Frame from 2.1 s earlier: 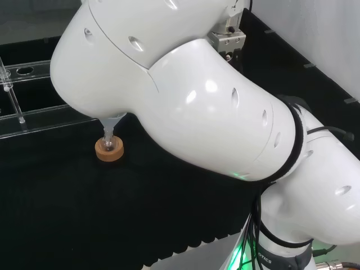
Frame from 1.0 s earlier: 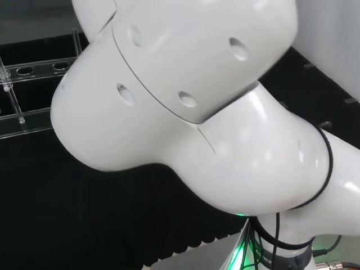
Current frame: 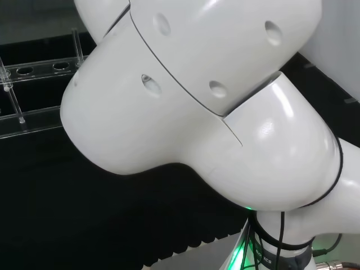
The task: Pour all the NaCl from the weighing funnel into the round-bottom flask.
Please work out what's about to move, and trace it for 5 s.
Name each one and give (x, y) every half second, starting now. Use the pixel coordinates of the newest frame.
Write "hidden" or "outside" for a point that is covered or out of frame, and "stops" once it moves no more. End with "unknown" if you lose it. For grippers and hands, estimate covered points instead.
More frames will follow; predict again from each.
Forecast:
robot's hand: (141, 80) (139, 87) (136, 89) (132, 91) (131, 92) (130, 95) (128, 98) (127, 96) (129, 93) stops

